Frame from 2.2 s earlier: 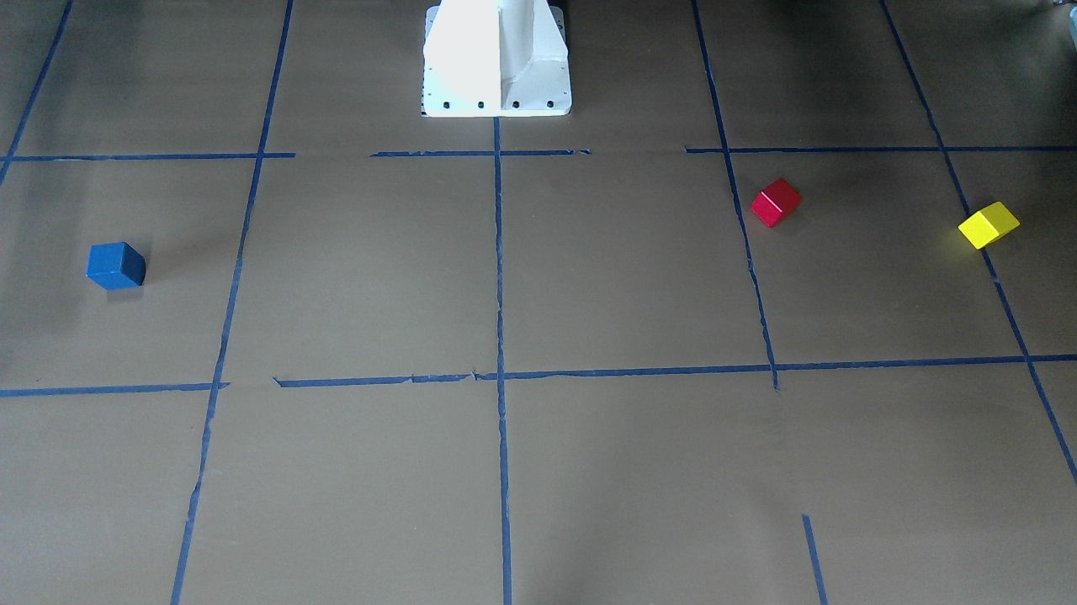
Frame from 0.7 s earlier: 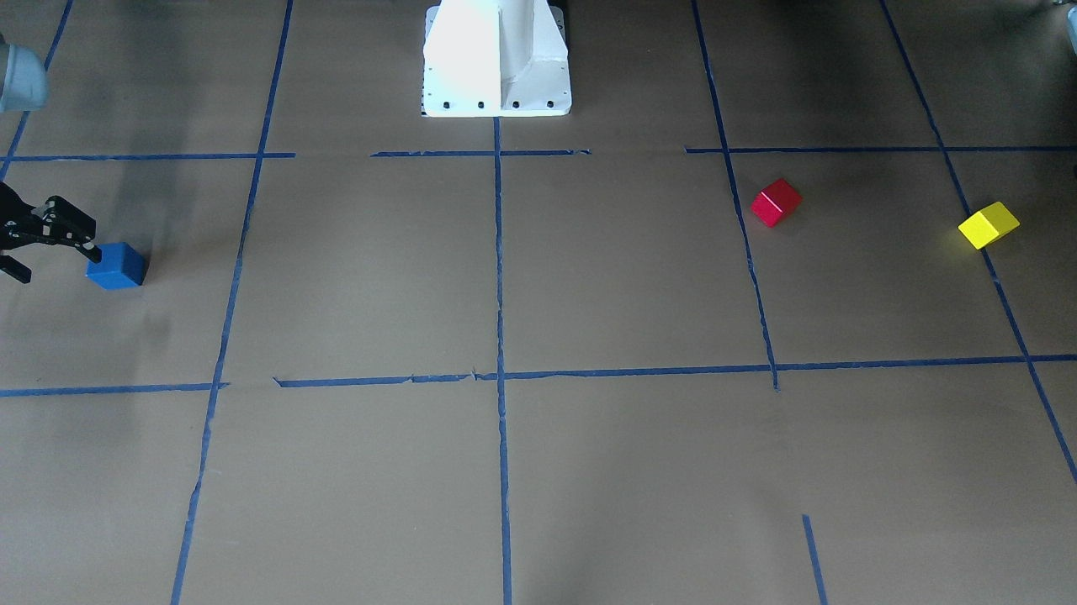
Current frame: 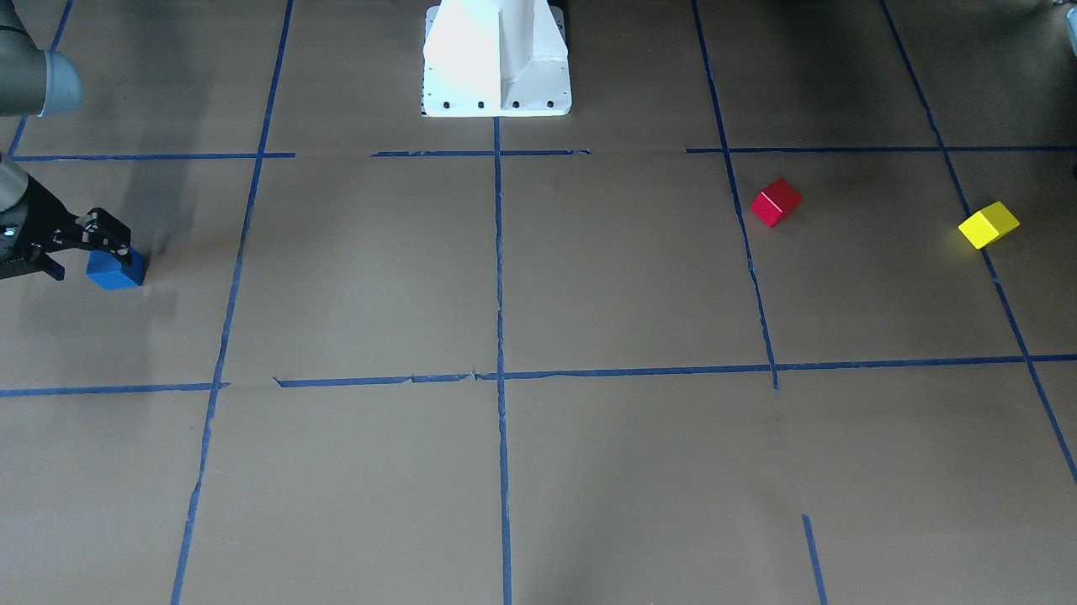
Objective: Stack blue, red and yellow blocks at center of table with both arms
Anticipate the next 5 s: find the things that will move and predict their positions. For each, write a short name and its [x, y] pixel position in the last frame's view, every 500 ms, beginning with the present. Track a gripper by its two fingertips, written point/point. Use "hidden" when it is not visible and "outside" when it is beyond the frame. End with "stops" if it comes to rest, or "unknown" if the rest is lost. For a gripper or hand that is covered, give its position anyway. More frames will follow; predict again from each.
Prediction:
blue block: [116, 266] [112, 267] [150, 270] [283, 272] [394, 274] [445, 275] [496, 276] stops
robot's left gripper: outside outside/[1075, 173] outside/[1075, 173] outside/[1075, 173] outside/[1075, 173] outside/[1075, 173] outside/[1075, 173] outside/[1075, 173] outside/[1058, 179] outside/[1055, 201] [1053, 241]/[986, 209]
robot's right gripper: [132, 269]/[70, 283] [139, 274]/[85, 285] [144, 274]/[108, 282] [273, 282]/[238, 288] [441, 286]/[407, 288] [521, 282]/[488, 282] [524, 285]/[481, 283] [531, 286]/[473, 286] [432, 319]/[364, 324] [197, 343]/[118, 365] outside

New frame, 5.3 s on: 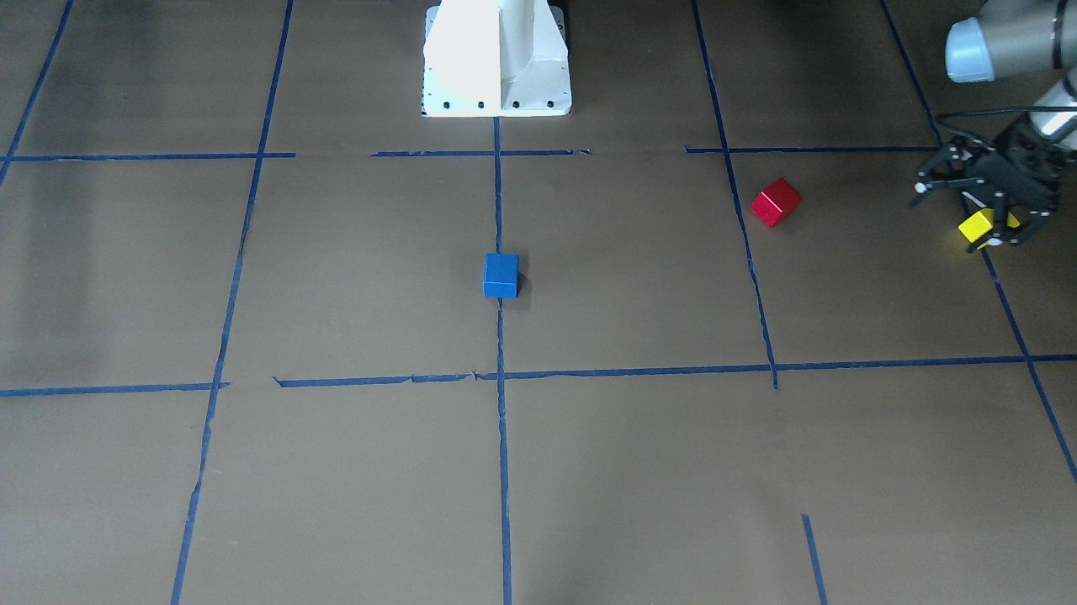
red block: [776, 202] [776, 202] [776, 202] [774, 199] [770, 196] [762, 192] [724, 194] [637, 214] [550, 233] [506, 245] [502, 250]
robot's left gripper: [966, 247]/[912, 207] [866, 241]/[824, 198] [819, 227]/[782, 185] [799, 218]/[765, 179] [787, 213]/[755, 177] [776, 206]/[756, 183] [741, 203]/[714, 185] [657, 208]/[624, 197] [565, 233]/[529, 227] [512, 251]/[476, 248] [511, 256]/[475, 254]

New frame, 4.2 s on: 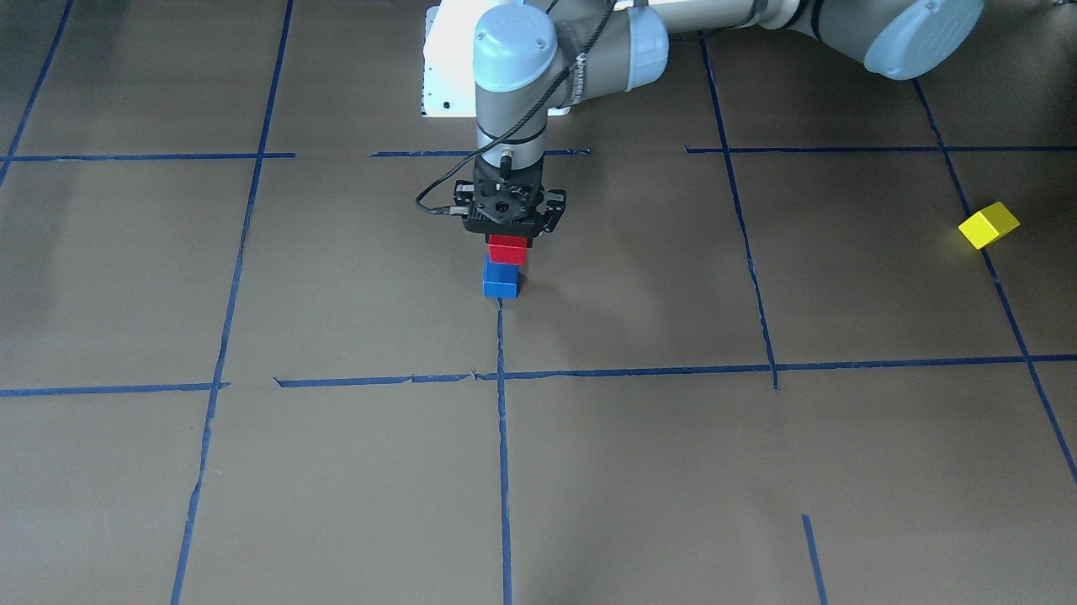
robot's left gripper: [530, 243]/[494, 240] [509, 255]/[474, 252] [512, 258]/[477, 255] [516, 261]/[480, 258] [519, 263]/[484, 259] [518, 262]/[483, 258] [519, 261]/[480, 258] [525, 260]/[477, 256] [637, 252]/[572, 243] [854, 255]/[788, 237] [985, 204]/[926, 199]

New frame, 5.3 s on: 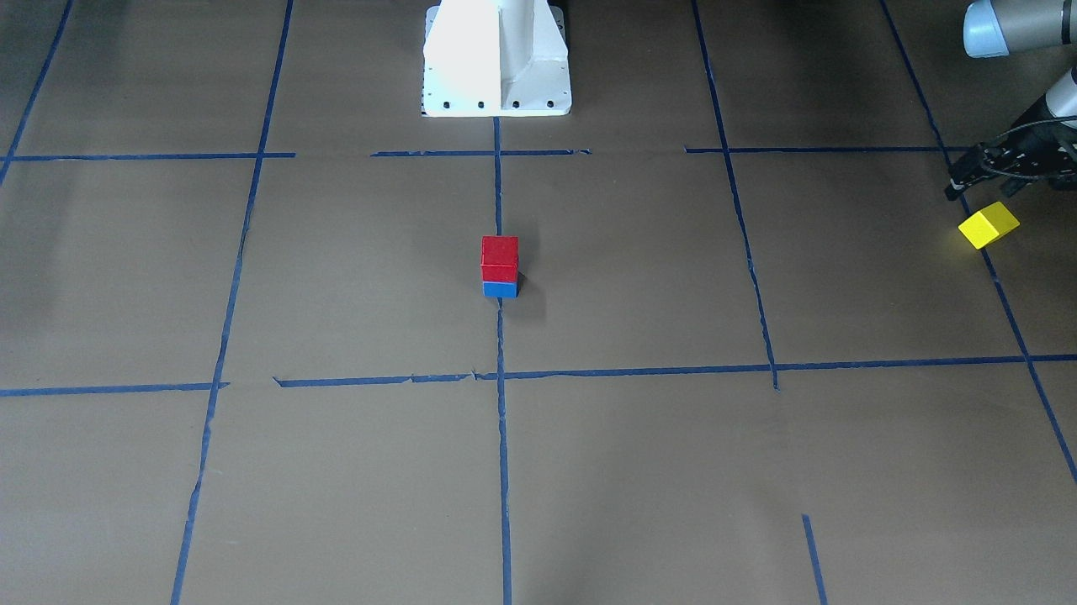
yellow block: [988, 225] [988, 225] [988, 225] [972, 229] [947, 234] [921, 240] [832, 246] [694, 252] [595, 252] [529, 247] [496, 242]
robot's left gripper: [1002, 193]/[949, 195] [1014, 194]/[969, 200] [1015, 203]/[970, 209] [1015, 215]/[978, 221] [1009, 222]/[982, 227] [971, 231]/[942, 230] [857, 264]/[825, 255] [717, 274]/[678, 265] [592, 243]/[553, 236] [528, 243]/[491, 237] [516, 241]/[479, 236]

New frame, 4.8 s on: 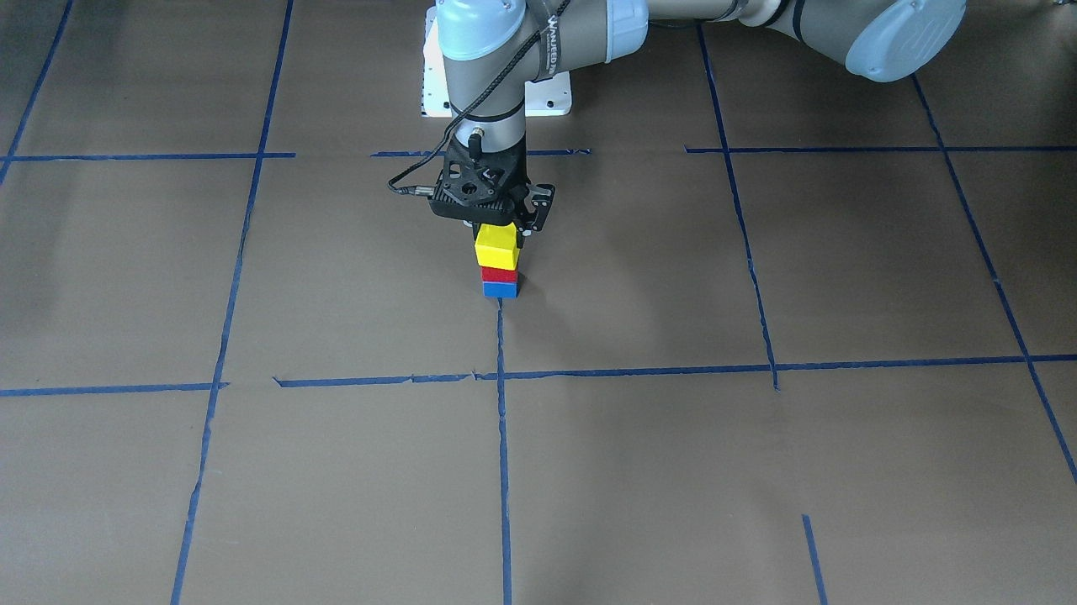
robot's left gripper: [518, 244]/[481, 238] [516, 240]/[479, 235] [516, 238]/[479, 234] [516, 237]/[480, 234] [517, 238]/[479, 234] [529, 232]/[465, 225] [614, 223]/[545, 210] [867, 250]/[796, 234] outside/[1030, 218] outside outside

